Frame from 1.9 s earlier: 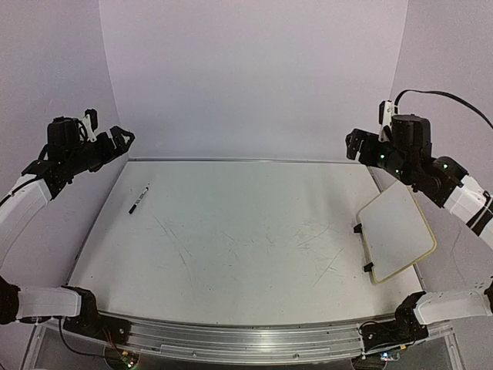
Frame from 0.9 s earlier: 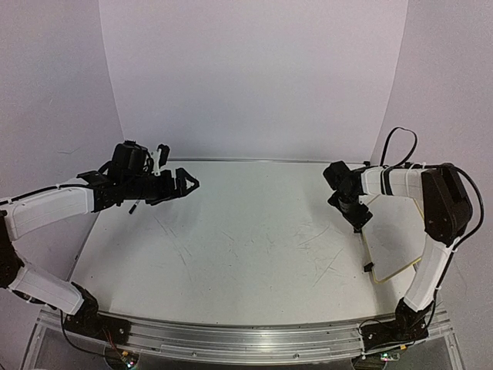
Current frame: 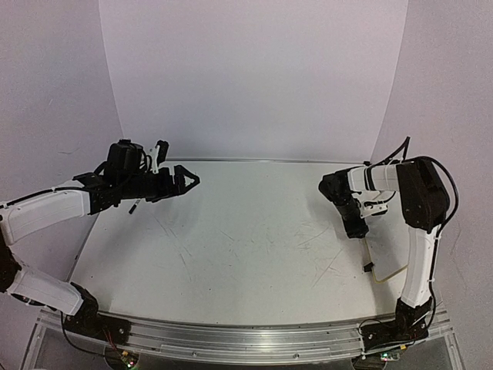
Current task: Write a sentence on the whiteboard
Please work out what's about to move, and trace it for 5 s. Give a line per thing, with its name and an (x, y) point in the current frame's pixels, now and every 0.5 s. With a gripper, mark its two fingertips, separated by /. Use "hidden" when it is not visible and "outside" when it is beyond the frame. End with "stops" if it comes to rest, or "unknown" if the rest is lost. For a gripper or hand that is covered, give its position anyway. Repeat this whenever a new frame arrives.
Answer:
yellow-framed whiteboard: (394, 232) (394, 232) (392, 231) (387, 225) (367, 213) (339, 201) (339, 203) (339, 201) (340, 201) (318, 196) (307, 194)
right gripper: (352, 237)/(366, 232) (350, 236)/(362, 231) (350, 233)/(360, 229) (345, 233)/(355, 228) (326, 234)/(333, 227) (288, 235)/(295, 230) (263, 234)/(266, 223) (306, 227)/(313, 220) (306, 230)/(313, 223) (288, 233)/(296, 230) (273, 238)/(276, 230)

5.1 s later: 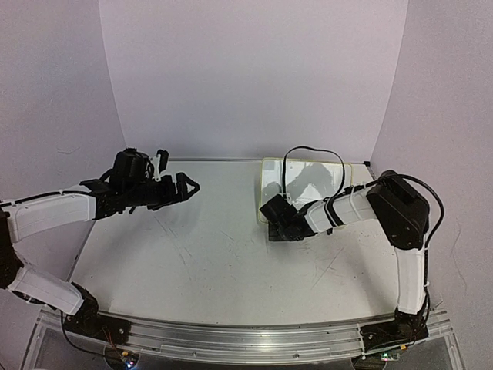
white marker: (139, 200) (139, 200) (139, 200) (139, 200) (189, 193) (224, 191) (235, 197) (242, 199) (246, 197) (248, 196) (249, 194)
dark blue marker cap: (132, 209) (132, 209) (132, 209) (132, 209) (180, 208) (213, 208) (224, 211) (230, 212) (231, 210) (232, 208) (233, 205)
left gripper: (200, 188)/(198, 185) (197, 193)/(198, 189) (128, 194)/(152, 186) (129, 197)/(147, 196) (189, 190)/(195, 187) (230, 187)/(229, 183) (243, 192)/(242, 187) (245, 196)/(244, 192) (237, 200)/(237, 195) (237, 208)/(237, 203) (239, 210)/(239, 205)
right gripper: (271, 239)/(273, 230) (271, 251)/(268, 233) (284, 233)/(278, 222) (283, 231)/(280, 224) (279, 193)/(278, 188) (272, 171)/(272, 167) (257, 177)/(257, 173) (255, 179)/(255, 175) (264, 178)/(264, 174) (267, 178)/(267, 173) (264, 180)/(263, 176)

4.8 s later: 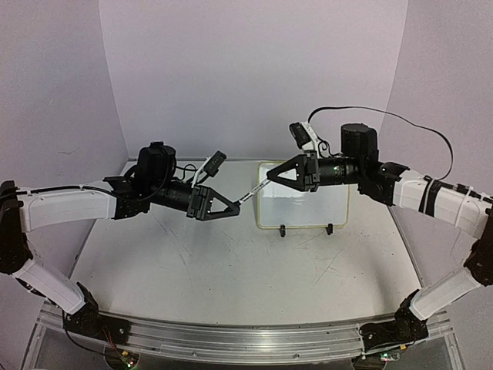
white marker: (249, 196) (250, 192) (251, 188) (251, 187) (251, 187) (251, 187) (252, 186) (256, 185) (259, 184) (260, 187) (284, 178)
dark blue marker cap: (233, 207) (233, 201) (234, 196) (234, 195) (234, 195) (235, 195) (236, 195) (239, 193) (241, 192) (240, 196) (219, 199)
left gripper: (239, 213)/(239, 207) (239, 208)/(239, 202) (240, 202)/(240, 196) (240, 202)/(240, 196) (240, 202)/(240, 196) (240, 202)/(240, 196) (240, 202)/(240, 196) (238, 203)/(238, 196) (238, 204)/(238, 197) (242, 205)/(242, 198) (223, 206)/(223, 200)
right gripper: (267, 178)/(267, 173) (260, 182)/(259, 178) (252, 186)/(252, 182) (249, 184)/(249, 179) (249, 183)/(247, 178) (249, 185)/(248, 181) (249, 187)/(248, 183) (254, 185)/(253, 181) (256, 184)/(256, 180) (257, 186)/(257, 182) (281, 178)/(282, 174)

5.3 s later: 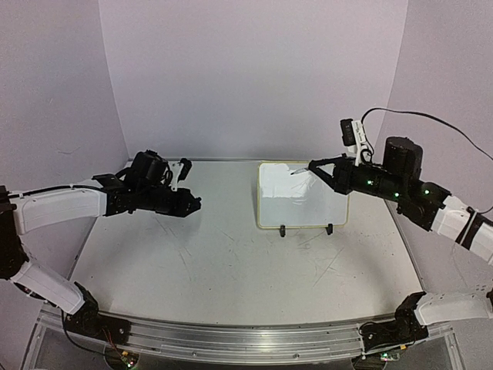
white marker: (313, 167) (315, 176) (313, 181) (310, 185) (303, 193) (300, 183) (295, 176) (289, 172) (285, 168) stops
dark blue marker cap: (196, 201) hidden (196, 236) (195, 231) stops
left gripper: (200, 207)/(200, 201) (190, 237)/(188, 233) (195, 238)/(194, 233) (205, 223)/(206, 217) (229, 197)/(227, 194) (242, 201)/(242, 198) (255, 203)/(255, 200) (265, 204)/(264, 201) stops
right gripper: (309, 168)/(310, 163) (307, 179)/(308, 175) (303, 184)/(306, 180) (301, 188)/(303, 184) (293, 197)/(296, 194) (290, 187)/(292, 183) (284, 181)/(287, 177) (278, 176)/(280, 173) (273, 172)/(275, 168) stops

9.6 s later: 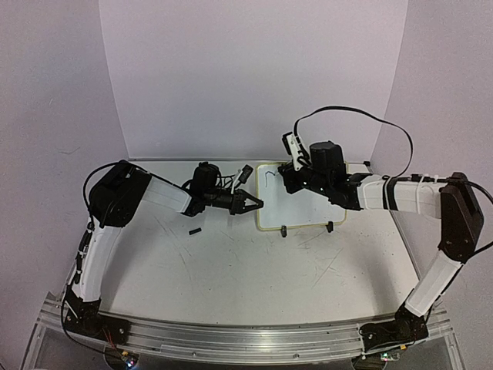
white marker: (289, 167) (289, 169) (289, 170) (289, 172) (288, 175) (285, 178) (284, 177) (287, 175) (291, 173) stops
right gripper: (278, 170)/(280, 166) (278, 172)/(280, 168) (278, 173)/(280, 170) (278, 175)/(280, 171) (277, 178)/(280, 174) (274, 181)/(276, 177) (273, 180)/(275, 177) (276, 178)/(278, 174) (279, 176)/(281, 172) stops

